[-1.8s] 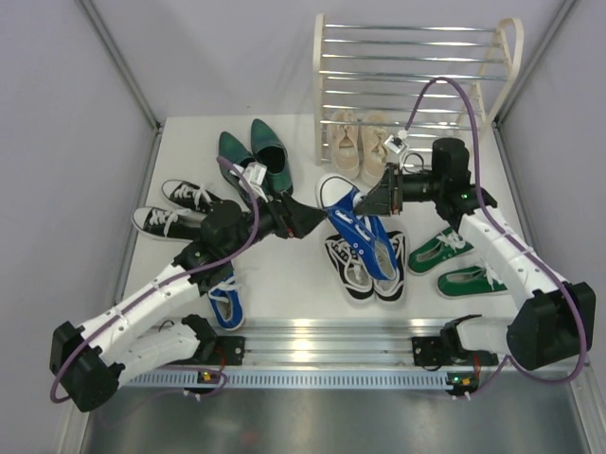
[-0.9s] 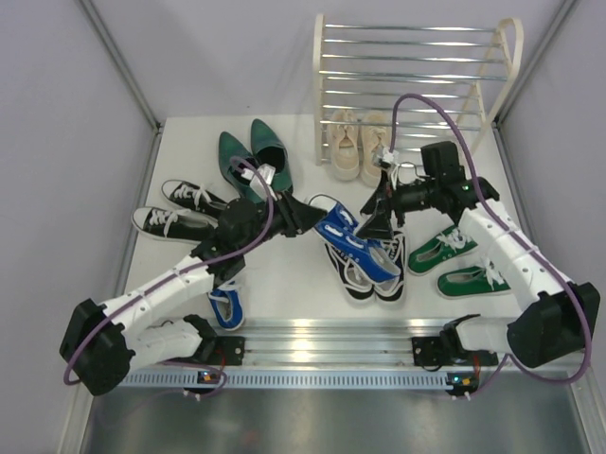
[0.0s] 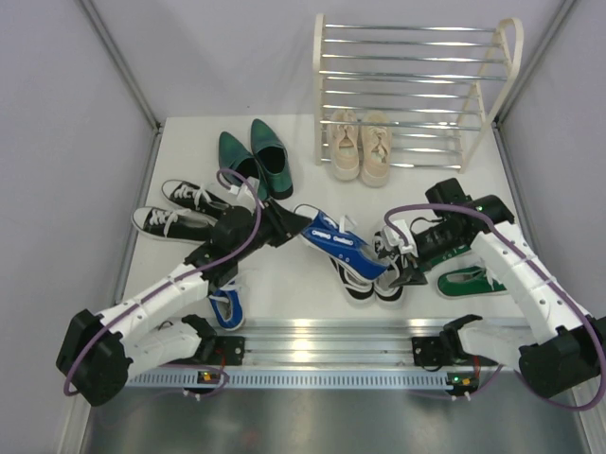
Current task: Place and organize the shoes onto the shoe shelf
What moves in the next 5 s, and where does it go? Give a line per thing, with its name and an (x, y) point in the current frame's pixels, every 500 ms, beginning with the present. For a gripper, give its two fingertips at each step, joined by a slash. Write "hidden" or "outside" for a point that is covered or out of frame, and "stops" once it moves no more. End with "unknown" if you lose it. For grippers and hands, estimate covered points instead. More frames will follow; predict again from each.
blue sneaker with white laces: (340, 243) (345, 246) (345, 246) (345, 246) (345, 245) (357, 238) (395, 217) (432, 178) (439, 145) (441, 139) (442, 136)
robot's left gripper: (305, 223)/(311, 220) (310, 225)/(315, 222) (313, 225)/(318, 222) (313, 225)/(319, 222) (314, 223)/(319, 220) (303, 217)/(317, 207) (267, 209)/(289, 196) (263, 216)/(285, 204) (262, 219)/(285, 207) stops
robot's right gripper: (389, 285)/(379, 259) (388, 282)/(377, 261) (389, 284)/(380, 269) (389, 278)/(383, 269) (386, 280)/(381, 271) (385, 264)/(385, 263) (411, 246)/(411, 245) (446, 207)/(446, 207) (443, 169)/(443, 168) (443, 163)/(443, 163) (445, 160)/(445, 158)

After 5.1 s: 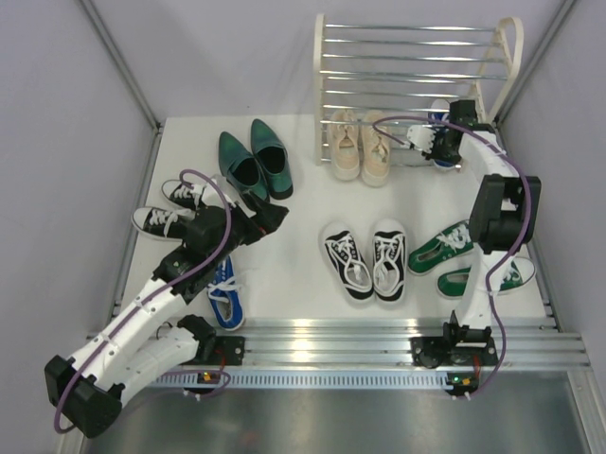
blue sneaker with white laces: (223, 288) (223, 288) (223, 288) (223, 288) (227, 286) (236, 280) (271, 252) (335, 206) (359, 212) (366, 233) (371, 248)
robot's left gripper: (262, 221)/(285, 209) (261, 221)/(285, 209) (257, 224)/(280, 212) (222, 239)/(247, 219) (200, 269)/(227, 248) (224, 294)/(229, 291) (279, 243)/(280, 242) (341, 216)/(341, 216) (358, 217)/(359, 217) (323, 203)/(340, 207) (332, 202)/(346, 211)
robot's right gripper: (445, 160)/(446, 157) (448, 162)/(452, 149) (447, 164)/(453, 146) (419, 187)/(428, 170) (376, 233)/(382, 219) (376, 236)/(383, 222) (366, 252)/(369, 237) (344, 209)/(363, 202) (349, 189)/(356, 190) (360, 204)/(362, 202) (358, 237)/(358, 234)

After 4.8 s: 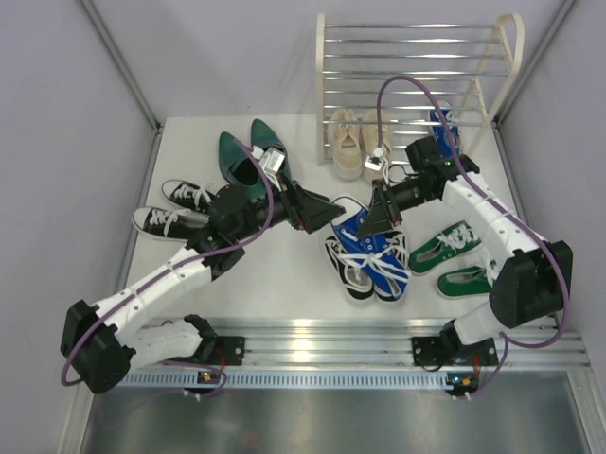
blue sneaker with white laces: (370, 248) (372, 248) (373, 249) (367, 252) (366, 252) (358, 253) (343, 246) (340, 243) (341, 246) (345, 243) (389, 207)
robot's left gripper: (330, 200)/(345, 209) (332, 203)/(345, 214) (330, 204)/(345, 218) (323, 210)/(341, 221) (337, 220)/(345, 228) (329, 225)/(333, 227) (306, 227)/(310, 224) (309, 225)/(313, 222) (310, 227)/(314, 224) (311, 229)/(315, 226) (286, 209)/(304, 203)
robot's right gripper: (355, 235)/(355, 232) (359, 238)/(359, 234) (359, 238)/(358, 235) (353, 242)/(352, 239) (351, 243)/(350, 240) (354, 249)/(351, 234) (378, 258)/(372, 225) (380, 278)/(371, 263) (388, 285)/(378, 269) (378, 278)/(377, 277) (409, 224)/(409, 223)

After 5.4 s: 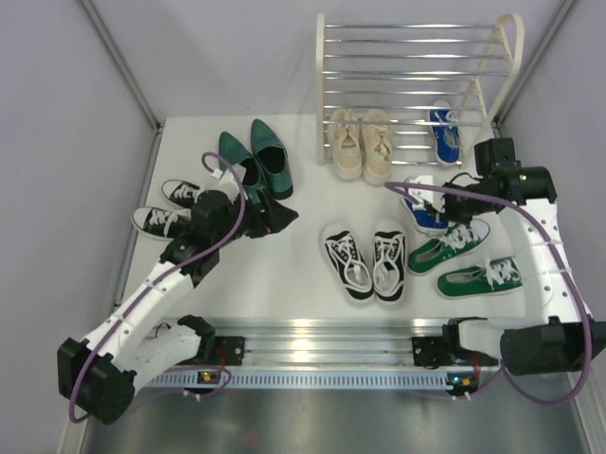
blue sneaker with white laces: (425, 205) (425, 176) (423, 144) (415, 135) (415, 137) (417, 138) (418, 138) stops
robot's right gripper: (434, 214)/(434, 213) (429, 186)/(429, 186) (425, 155)/(425, 154) (421, 149)/(421, 149) (422, 158)/(422, 154) (425, 164)/(430, 140) (447, 162)/(454, 139) (454, 166)/(458, 144) (447, 162)/(452, 143) (445, 155)/(446, 153) (446, 159)/(447, 157)

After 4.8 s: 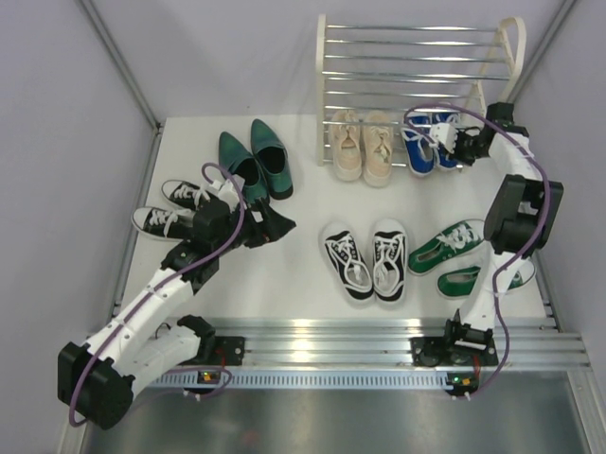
black sneaker with white toe cap: (347, 262) (347, 262) (347, 262) (347, 262) (347, 262) (347, 262) (347, 262) (347, 262) (352, 241) (365, 217) (368, 201)
robot's left gripper: (273, 229)/(294, 223) (273, 231)/(293, 224) (273, 231)/(293, 224) (273, 231)/(294, 225) (274, 231)/(294, 225) (281, 244)/(299, 228) (324, 268)/(344, 256) (337, 279)/(351, 274) (335, 269)/(336, 269) (347, 234)/(348, 235) (349, 228)/(357, 230)
robot's right gripper: (446, 158)/(446, 156) (449, 161)/(450, 158) (449, 169)/(450, 162) (450, 173)/(453, 161) (448, 174)/(456, 152) (447, 178)/(460, 153) (422, 228)/(437, 212) (420, 224)/(435, 209) (417, 221)/(428, 206) (379, 200)/(394, 196) (374, 193)/(377, 194)

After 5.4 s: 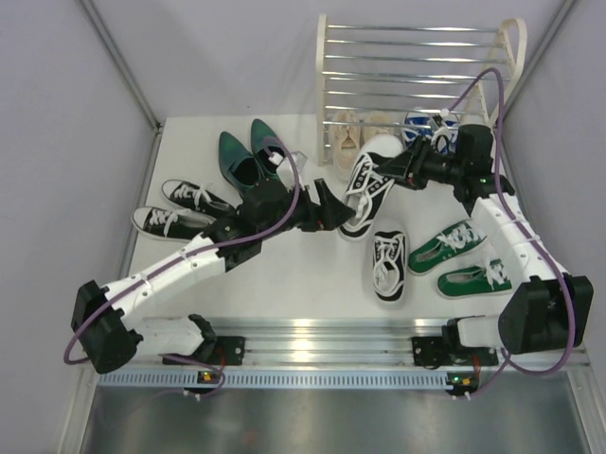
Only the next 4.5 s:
black sneaker with white toe cap: (370, 186) (371, 186) (366, 194) (350, 157) (356, 123) (354, 105) stops
robot's left gripper: (331, 213)/(354, 212) (343, 199)/(357, 201) (340, 200)/(340, 200) (325, 163)/(325, 163) (334, 127)/(334, 127) (336, 116)/(336, 116) (335, 112)/(335, 112) (334, 99)/(346, 93) (332, 105)/(352, 97) (311, 125)/(333, 122)
robot's right gripper: (376, 171)/(380, 175) (378, 171)/(381, 175) (376, 171)/(388, 179) (418, 173)/(444, 161) (425, 183)/(451, 170) (424, 183)/(450, 170) (425, 183)/(450, 170) (425, 184)/(450, 171) (419, 198)/(440, 178) (383, 165)/(405, 145)

